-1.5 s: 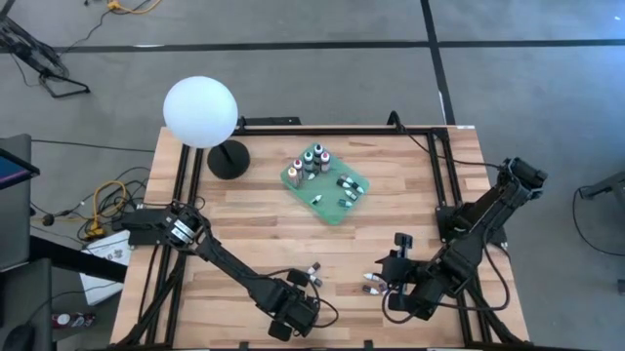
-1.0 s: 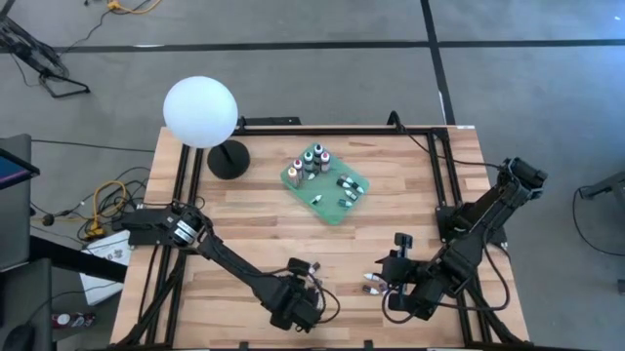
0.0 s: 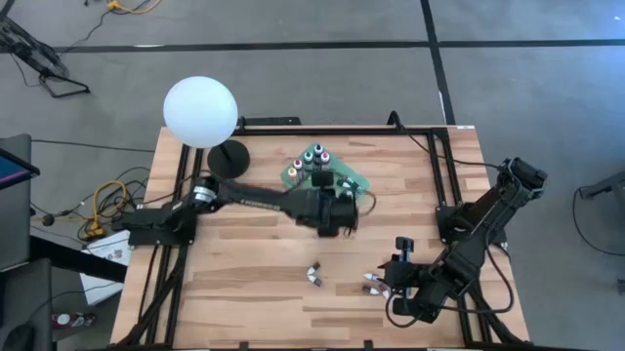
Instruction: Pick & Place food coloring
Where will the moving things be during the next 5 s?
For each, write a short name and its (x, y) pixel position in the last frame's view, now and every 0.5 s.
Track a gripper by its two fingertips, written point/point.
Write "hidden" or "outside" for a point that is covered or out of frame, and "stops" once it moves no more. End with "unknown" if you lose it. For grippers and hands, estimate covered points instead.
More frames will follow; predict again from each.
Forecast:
robot's left gripper: (331, 196)/(331, 201) (349, 184)/(350, 189) (355, 183)/(356, 188) (351, 187)/(352, 192) (350, 183)/(352, 192) (322, 191)/(323, 201) (314, 201)/(314, 212) (290, 202)/(291, 214) (279, 215)/(282, 226) (287, 232)/(288, 245) (286, 236)/(287, 249)
robot's right gripper: (378, 278)/(378, 269) (386, 287)/(386, 277) (389, 286)/(388, 277) (389, 286)/(388, 277) (389, 286)/(388, 277) (388, 286)/(388, 277) (388, 287)/(387, 277) (388, 287)/(387, 277) (375, 274)/(377, 265) (377, 287)/(380, 279) (379, 286)/(383, 280)

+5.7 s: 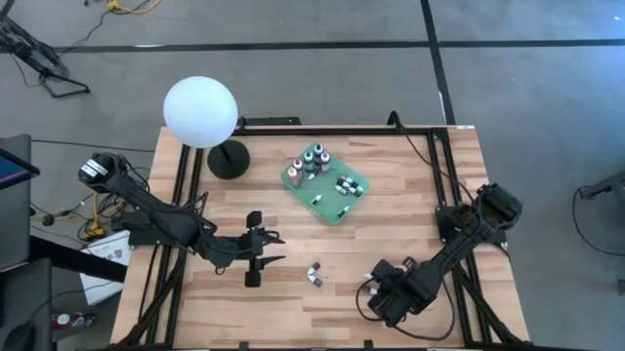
robot's left gripper: (286, 242)/(286, 255) (285, 246)/(285, 259) (286, 246)/(285, 259) (286, 246)/(285, 259) (285, 246)/(285, 259) (285, 247)/(285, 260) (285, 247)/(285, 260) (284, 255)/(283, 268) stops
robot's right gripper: (384, 289)/(389, 283) (383, 290)/(388, 284) (383, 287)/(386, 280) (388, 290)/(390, 282) (391, 287)/(394, 279) (398, 282)/(403, 274) (396, 290)/(409, 278) (389, 292)/(403, 281) (388, 294)/(402, 284) (388, 295)/(402, 284) (391, 295)/(398, 289)

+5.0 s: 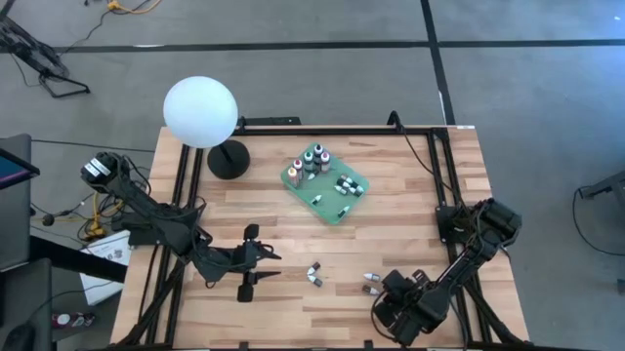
robot's left gripper: (282, 259)/(281, 272) (281, 262)/(280, 275) (280, 263)/(279, 276) (280, 263)/(279, 277) (278, 268)/(276, 282) (278, 268)/(276, 281) (276, 269)/(274, 283) (284, 250)/(284, 263) (293, 238)/(293, 251) (288, 245)/(287, 258) (288, 245)/(287, 258)
robot's right gripper: (391, 295)/(398, 289) (389, 292)/(392, 289) (378, 281)/(381, 277) (349, 227)/(353, 224) (345, 193)/(348, 189) (344, 191)/(348, 186) (341, 203)/(347, 190) (356, 247)/(359, 231) (378, 281)/(380, 267) (373, 279)/(375, 267) (372, 281)/(374, 270)

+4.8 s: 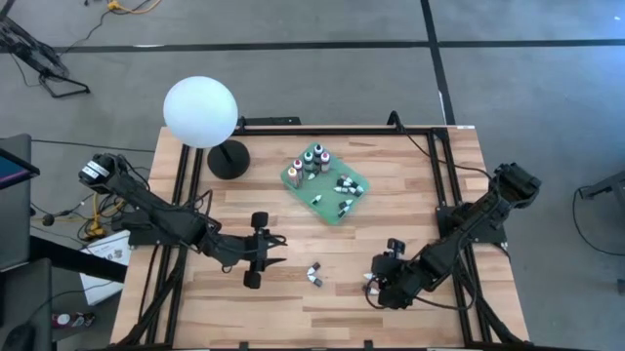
small gray food coloring bottle: (372, 277) (372, 277) (372, 275) (370, 269) (364, 245) hidden hidden hidden (348, 196) stops
robot's left gripper: (288, 245)/(287, 258) (288, 245)/(286, 258) (288, 245)/(286, 258) (288, 245)/(286, 258) (287, 245)/(286, 258) (287, 245)/(286, 257) (287, 245)/(286, 257) (286, 230)/(287, 242) (286, 227)/(287, 239) (289, 234)/(289, 246) (305, 249)/(303, 261)
robot's right gripper: (372, 279)/(374, 268) (374, 283)/(375, 272) (375, 279)/(377, 270) (374, 273)/(374, 268) (366, 252)/(367, 248) (356, 206)/(358, 202) (350, 195)/(351, 191) (349, 196)/(354, 186) (366, 225)/(371, 212) (388, 280)/(389, 268) (385, 278)/(386, 268)

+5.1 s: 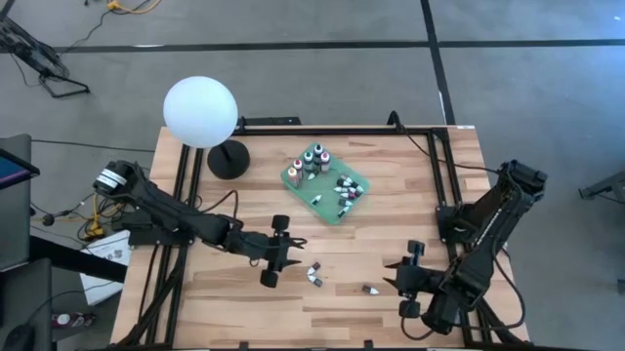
robot's left gripper: (305, 249)/(302, 261) (306, 262)/(302, 274) (315, 276)/(310, 287) (325, 285)/(319, 295) (325, 281)/(320, 291) (317, 264)/(314, 275) (305, 257)/(303, 268) (299, 259)/(297, 269) (300, 262)/(299, 267) (302, 260)/(301, 264) (319, 229)/(318, 234)

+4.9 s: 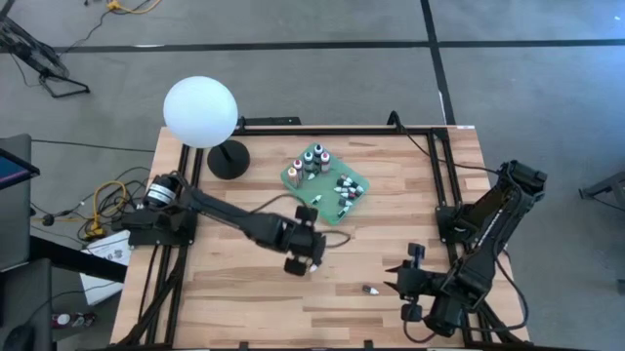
robot's left gripper: (315, 238)/(314, 243) (331, 196)/(331, 201) (334, 184)/(335, 189) (335, 188)/(335, 199) (328, 220)/(326, 231) (309, 263)/(305, 274) (295, 277)/(291, 287) stops
robot's right gripper: (385, 282)/(386, 272) (385, 282)/(386, 272) (385, 281)/(386, 272) (385, 282)/(386, 272) (375, 286)/(375, 276) (369, 300)/(369, 291) (367, 302)/(368, 288) (366, 297)/(367, 283) stops

